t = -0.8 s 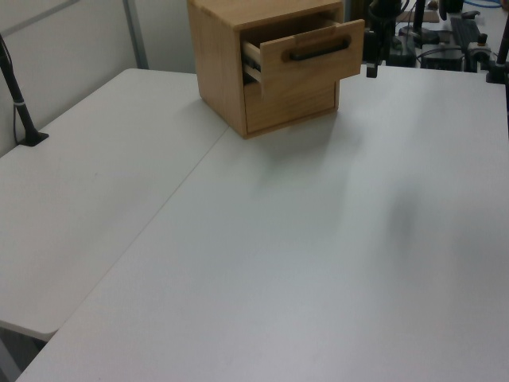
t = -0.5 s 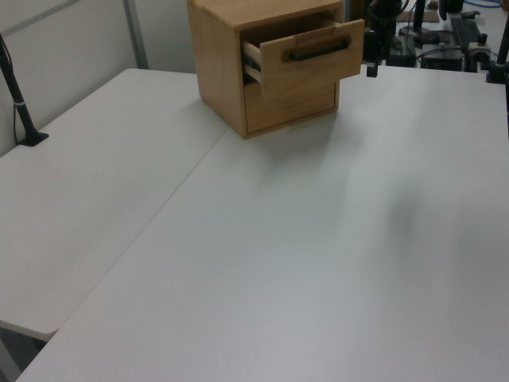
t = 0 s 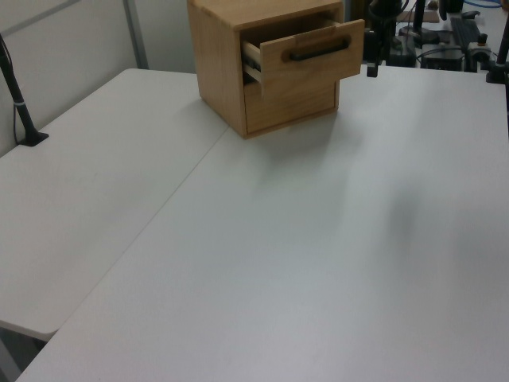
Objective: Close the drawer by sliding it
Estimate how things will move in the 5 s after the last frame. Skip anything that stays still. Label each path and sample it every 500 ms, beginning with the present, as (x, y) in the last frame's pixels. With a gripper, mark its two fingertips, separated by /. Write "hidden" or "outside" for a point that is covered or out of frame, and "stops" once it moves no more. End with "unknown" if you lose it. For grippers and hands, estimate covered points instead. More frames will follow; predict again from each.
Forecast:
wooden drawer with black handle: (302, 56) (302, 56) (302, 56) (302, 56) (301, 55) (295, 52) (289, 47) stops
gripper: (384, 61)/(372, 77) (375, 73)/(373, 76) (349, 88)/(349, 88) (325, 89)/(325, 89) (315, 76)/(315, 76) (305, 58)/(305, 58) (297, 53)/(297, 53) (294, 59)/(294, 59) (327, 91)/(327, 91) (367, 82)/(367, 82) (372, 84)/(369, 88)

